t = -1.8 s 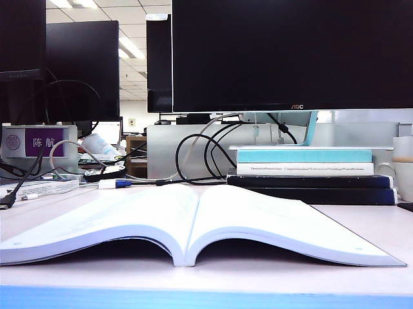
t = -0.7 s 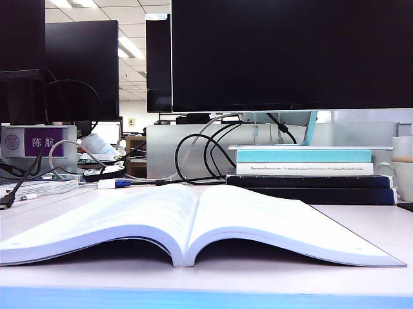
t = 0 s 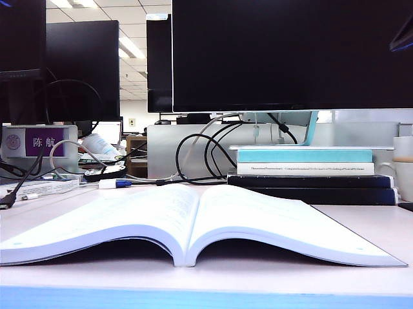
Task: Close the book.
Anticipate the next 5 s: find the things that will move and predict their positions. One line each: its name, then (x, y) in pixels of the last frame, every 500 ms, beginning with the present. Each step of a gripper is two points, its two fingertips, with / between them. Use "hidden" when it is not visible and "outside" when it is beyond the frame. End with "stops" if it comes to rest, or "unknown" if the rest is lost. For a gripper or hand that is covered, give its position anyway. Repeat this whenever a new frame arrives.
dark blue paperback book: (194, 225) (194, 225) (194, 225) (194, 225) (194, 225) (194, 225) (184, 198) (183, 180) (193, 178) (203, 176) (232, 194)
robot's left gripper: (16, 2)/(16, 2) (57, 47)/(57, 47) (134, 200)/(134, 200) (135, 238)/(135, 238) (142, 267)/(142, 267) (129, 268)/(129, 268) (150, 156)/(150, 156) (158, 136)/(158, 136) (161, 136)/(161, 136) (187, 115)/(187, 115) (207, 108)/(207, 108)
robot's right gripper: (401, 40)/(401, 40) (388, 39)/(388, 39) (331, 47)/(331, 47) (323, 69)/(323, 69) (315, 80)/(315, 80) (319, 91)/(319, 91) (317, 89)/(317, 89) (305, 124)/(306, 124) (284, 211)/(284, 211) (296, 229)/(296, 229) (298, 231)/(298, 231)

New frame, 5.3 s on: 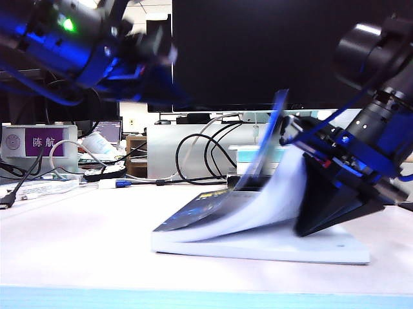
dark blue paperback book: (260, 218) (261, 219) (260, 224) stops
robot's left gripper: (186, 102)/(186, 102) (183, 74)/(183, 74) (200, 57)/(200, 57) (155, 13)/(155, 13) outside outside outside outside outside outside outside
robot's right gripper: (306, 230)/(306, 230) (339, 191)/(339, 191) (341, 137)/(341, 137) (342, 96)/(342, 96) (361, 13)/(361, 13) outside outside outside outside outside outside

